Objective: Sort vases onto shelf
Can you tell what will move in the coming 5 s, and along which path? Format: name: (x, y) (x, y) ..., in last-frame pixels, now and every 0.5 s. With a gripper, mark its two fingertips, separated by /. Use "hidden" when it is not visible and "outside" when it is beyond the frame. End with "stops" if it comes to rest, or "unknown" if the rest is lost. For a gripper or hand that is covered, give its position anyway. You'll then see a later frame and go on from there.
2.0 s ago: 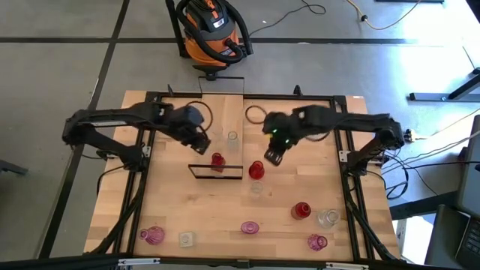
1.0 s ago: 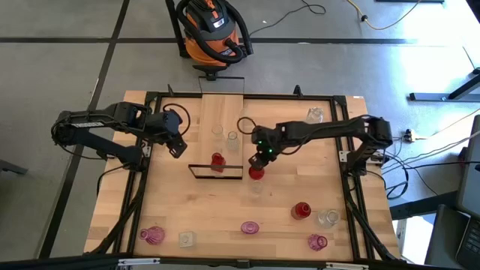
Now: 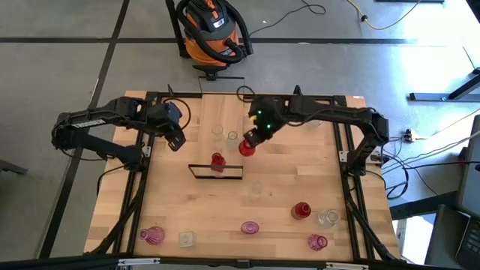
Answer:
round red vase: (247, 148) (239, 156) (234, 162) stops
robot's right gripper: (250, 143)/(250, 143) (237, 152)/(237, 152) (235, 156)/(235, 156) (234, 158)/(235, 157) (231, 154)/(234, 152) (255, 162)/(257, 159) (258, 169)/(260, 166) (263, 181)/(263, 181) (260, 183)/(260, 183) (257, 188)/(257, 188) (261, 185)/(261, 185)

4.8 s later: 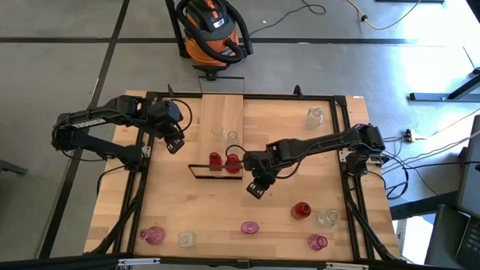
clear glass vase: (257, 190) (257, 190) (257, 190) (257, 190) (257, 188) (257, 177) (257, 160) (254, 148) (248, 141) (245, 133) (244, 133)
robot's left gripper: (179, 135)/(181, 137) (180, 135)/(181, 137) (180, 135)/(181, 137) (181, 135)/(183, 137) (181, 135)/(183, 137) (183, 134)/(184, 136) (203, 141)/(203, 144) (230, 138)/(229, 147) (243, 123)/(245, 140) (250, 122)/(252, 139) (251, 125)/(252, 136)
robot's right gripper: (258, 189)/(258, 189) (259, 183)/(259, 183) (257, 184)/(260, 180) (261, 179)/(264, 175) (261, 180)/(262, 179) (260, 168)/(260, 168) (269, 138)/(269, 138) (266, 136)/(266, 136) (259, 129)/(259, 129) (251, 124)/(251, 124) (252, 124)/(252, 124)

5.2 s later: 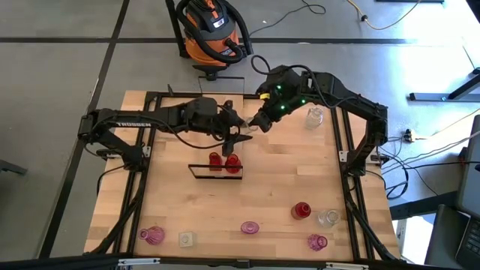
clear glass vase: (243, 133) (228, 129) (198, 123) (175, 119) (182, 125) (189, 130) (196, 135) (200, 136) stops
robot's left gripper: (251, 126)/(252, 136) (242, 122)/(244, 130) (212, 95)/(216, 103) (188, 108)/(193, 113) (198, 124)/(202, 130) (201, 123)/(206, 128) (203, 124)/(208, 128) (205, 127)/(210, 132) stops
robot's right gripper: (251, 124)/(251, 124) (249, 115)/(251, 113) (262, 99)/(265, 97) stops

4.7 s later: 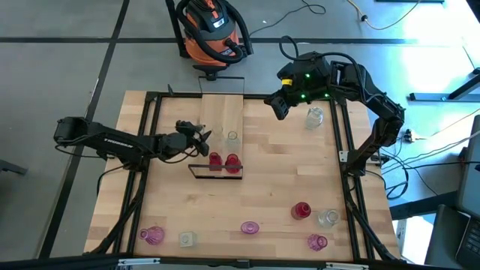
robot's left gripper: (206, 126)/(212, 131) (208, 128)/(213, 133) (207, 125)/(214, 130) (205, 121)/(212, 127) (200, 115)/(206, 121) (188, 122)/(193, 124) (190, 134)/(191, 135) (196, 135)/(196, 135) (198, 136)/(198, 136) (191, 137)/(191, 137) (161, 167)/(161, 167)
robot's right gripper: (265, 101)/(268, 99) (265, 101)/(267, 99) (265, 102)/(267, 99) (265, 102)/(267, 99) (265, 102)/(267, 99) (263, 105)/(265, 102) stops

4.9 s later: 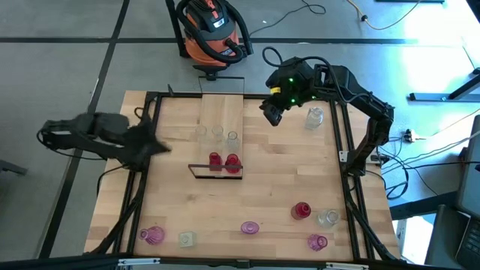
pink ribbed vase: (153, 235) (153, 235) (153, 235) (153, 235) (153, 235) (157, 220) (163, 195) (169, 170) (176, 144) (187, 120) (203, 92)
robot's left gripper: (172, 153)/(172, 153) (144, 207)/(144, 207) (141, 219)/(142, 221) (140, 225)/(143, 232) (139, 226)/(143, 235) (145, 226)/(147, 232) (148, 216)/(148, 217) (154, 175)/(155, 176) (169, 136)/(169, 136) (180, 117)/(181, 118) (200, 86)/(201, 86)
robot's right gripper: (261, 108)/(263, 104) (268, 113)/(269, 109) (271, 113)/(273, 109) (272, 114)/(273, 110) (272, 114)/(273, 110) (271, 115)/(273, 111) (271, 115)/(273, 111) (269, 113)/(271, 109) (269, 115)/(270, 112) (267, 123)/(269, 119) (267, 121)/(269, 117)

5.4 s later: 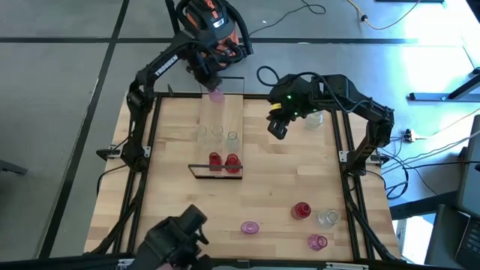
pink ribbed vase: (215, 93) (218, 95) (221, 97) (217, 102) (219, 106) stops
robot's left gripper: (211, 89)/(211, 89) (214, 92)/(215, 92) (215, 92)/(216, 93) (215, 92)/(216, 93) (216, 89)/(217, 91) (213, 90)/(213, 90) (218, 99)/(218, 99) (221, 103)/(221, 103) (219, 101)/(219, 101) (212, 107)/(212, 107) (218, 103)/(218, 103)

